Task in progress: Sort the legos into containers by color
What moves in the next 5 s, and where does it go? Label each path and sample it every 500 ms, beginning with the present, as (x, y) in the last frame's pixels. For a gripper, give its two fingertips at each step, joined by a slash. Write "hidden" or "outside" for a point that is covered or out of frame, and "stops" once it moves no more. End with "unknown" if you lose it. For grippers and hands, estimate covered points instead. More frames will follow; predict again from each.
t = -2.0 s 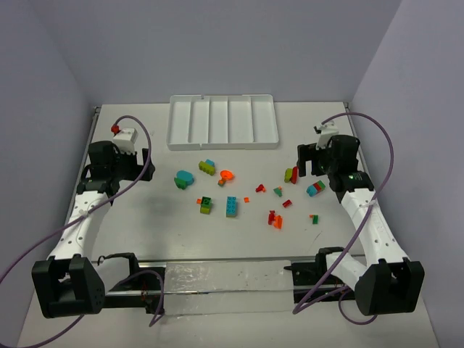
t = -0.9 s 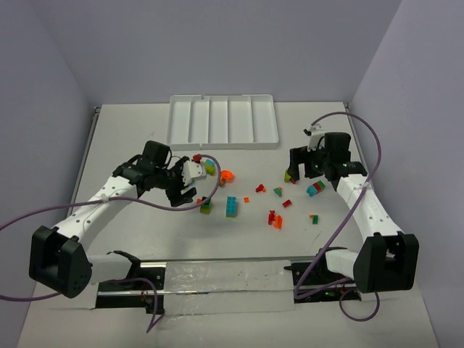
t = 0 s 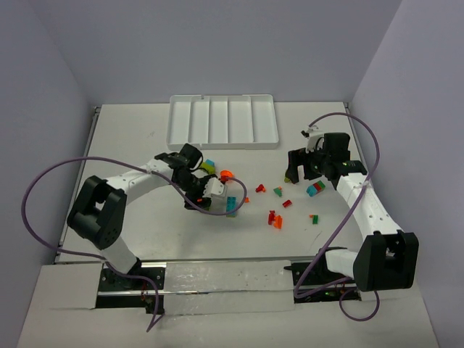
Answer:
dark green square brick: (206, 202) hidden hidden (220, 159) (216, 162) (216, 162) (175, 132) hidden hidden hidden hidden
lime square brick: (205, 209) (205, 209) (216, 186) (225, 162) (221, 165) (220, 164) (231, 164) hidden hidden hidden hidden
robot's left gripper: (208, 196)/(204, 211) (208, 199)/(206, 208) (215, 178)/(216, 186) (217, 161)/(222, 161) (218, 167)/(221, 163) (219, 166)/(221, 161) (186, 143)/(188, 138) (155, 112)/(162, 111) (171, 124)/(178, 125) (172, 128)/(179, 128) (171, 126)/(184, 127)
robot's right gripper: (287, 174)/(307, 168) (287, 175)/(307, 168) (278, 165)/(297, 160) (243, 169)/(258, 153) (224, 170)/(237, 151) (221, 170)/(225, 163) (227, 169)/(231, 161) (223, 127)/(230, 122) (216, 125)/(223, 121) (216, 134)/(222, 130) (212, 135)/(225, 127)

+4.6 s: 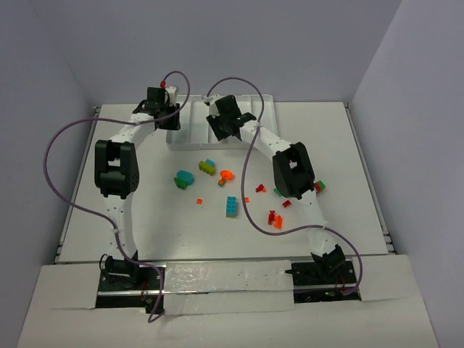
teal oval brick: (185, 177) (185, 177) (185, 177) (185, 177) (186, 178) (186, 178) (188, 174) (191, 168) (193, 166) (196, 169) (202, 160)
robot's left gripper: (173, 127)/(180, 127) (170, 125)/(185, 127) (163, 127)/(179, 131) (170, 178)/(187, 185) (172, 184)/(187, 190) (174, 179)/(188, 185) (177, 180)/(187, 186) (180, 161)/(189, 170) (186, 167)/(194, 177) (191, 170)/(199, 181) (169, 152)/(185, 164)
robot's right gripper: (216, 136)/(222, 132) (212, 135)/(226, 127) (218, 118)/(238, 106) (224, 147)/(243, 136) (223, 148)/(242, 136) (223, 149)/(241, 138) (220, 151)/(239, 140) (205, 165)/(220, 160) (197, 166)/(209, 165) (197, 170)/(200, 171) (205, 158)/(208, 158)

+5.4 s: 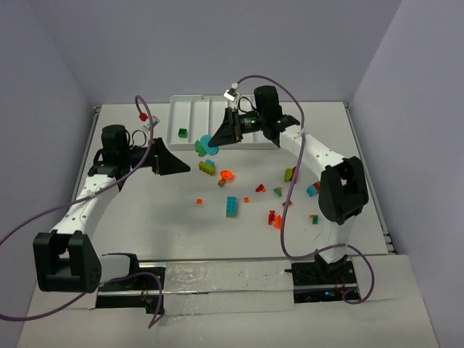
teal oval brick: (209, 144) (205, 148) (201, 150) (208, 148) (235, 137) (262, 126) (267, 126) stops
green curved brick: (200, 149) (196, 152) (192, 156) (192, 157) hidden hidden hidden hidden hidden (177, 115) (177, 115)
robot's left gripper: (186, 165)/(190, 167) (188, 156)/(189, 158) (191, 155)/(192, 156) (190, 154)/(190, 154) (164, 135)/(169, 135) (167, 104)/(174, 105) (172, 103)/(179, 104) (172, 107)/(184, 109) (176, 111)/(190, 119) (188, 161)/(200, 168) (175, 149)/(188, 153)
robot's right gripper: (208, 145)/(210, 145) (202, 150)/(203, 150) (200, 152)/(200, 152) (202, 150)/(203, 150) (246, 110)/(250, 110) (262, 122)/(269, 121) (264, 126)/(271, 125) (259, 124)/(274, 122) (245, 117)/(265, 111) (242, 147)/(258, 140) (210, 170)/(223, 160)

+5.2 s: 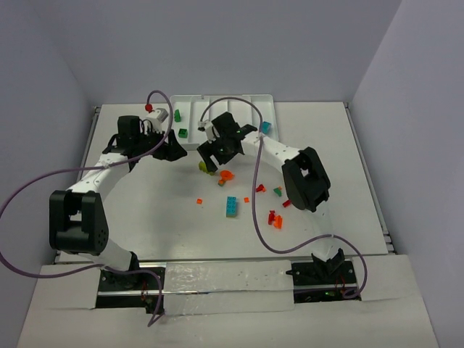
long lime brick: (207, 168) (207, 168) (207, 167) (200, 164) (192, 163) (190, 168) (188, 169) (186, 170) (187, 170) (185, 177) (185, 176)
small teal brick: hidden (210, 163) hidden hidden hidden hidden hidden hidden hidden (188, 174) (190, 171)
robot's left gripper: (174, 149)/(187, 153) (174, 151)/(187, 153) (172, 155)/(184, 156) (166, 161)/(176, 156) (173, 165)/(180, 156) (178, 171)/(182, 163) (180, 168)/(182, 160) (183, 167)/(184, 161) (184, 168)/(184, 164) (181, 167)/(181, 167) (182, 169)/(181, 169)
robot's right gripper: (208, 170)/(222, 159) (206, 172)/(219, 161) (204, 169)/(213, 160) (210, 174)/(216, 168) (190, 169)/(196, 159) (191, 170)/(197, 161) (189, 172)/(195, 162) (186, 172)/(191, 163) (184, 177)/(193, 161) (196, 176)/(205, 162) (203, 181)/(210, 174)

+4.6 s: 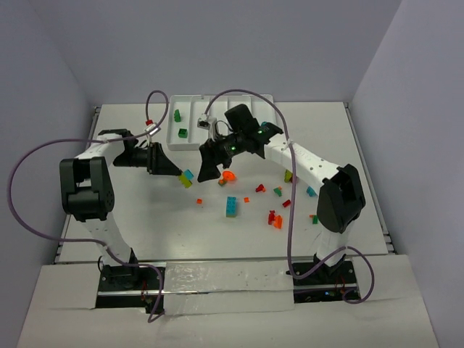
long lime brick: (184, 179) (186, 175) (203, 178) (213, 179) (213, 178) (213, 177) (208, 172) (204, 132) (208, 113) (213, 113) (218, 115)
small teal brick: (188, 174) (190, 170) (208, 172) (218, 173) (218, 173) (218, 172) (244, 124) hidden (254, 115) stops
robot's left gripper: (181, 171)/(181, 171) (183, 167)/(183, 167) (207, 162)/(207, 165) (212, 167)/(212, 169) (210, 170)/(211, 178) (211, 172)/(211, 174) (205, 172)/(208, 175) (199, 125)/(205, 127) (201, 108)/(208, 109) (214, 104)/(221, 105) (207, 104)/(224, 107)
robot's right gripper: (198, 180)/(206, 168) (206, 178)/(214, 170) (216, 175)/(220, 163) (217, 178)/(218, 172) (217, 178)/(217, 175) (216, 177)/(217, 174) (245, 123)/(249, 120) (259, 116)/(265, 114) (256, 111)/(271, 107) (253, 110)/(272, 106) (254, 114)/(274, 109)

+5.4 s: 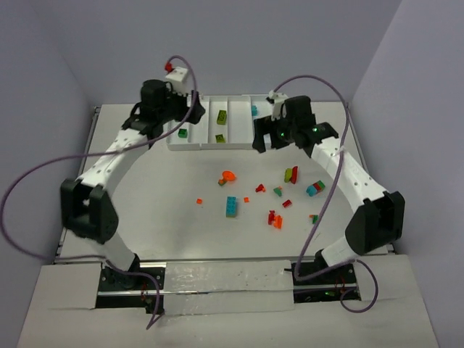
long teal brick: (231, 206) (231, 206) (231, 206) (233, 201) (231, 180) (223, 160) (217, 162) (216, 164) stops
small lime brick: (231, 214) (231, 214) (232, 214) (234, 209) (229, 188) (218, 169) (212, 171) (211, 172) (210, 174) (212, 174) (214, 174)
robot's left gripper: (187, 105)/(205, 111) (149, 140)/(170, 138) (145, 145)/(166, 141) (148, 148)/(169, 145) (177, 156)/(190, 159) (199, 158)/(201, 164) (208, 163)/(206, 167) (211, 167)/(206, 172) (211, 170)/(210, 172) stops
robot's right gripper: (253, 146)/(274, 139) (226, 202)/(246, 196) (225, 210)/(243, 206) (231, 208)/(238, 207) (234, 176)/(239, 174) (224, 166)/(226, 164) (219, 169)/(220, 167) stops

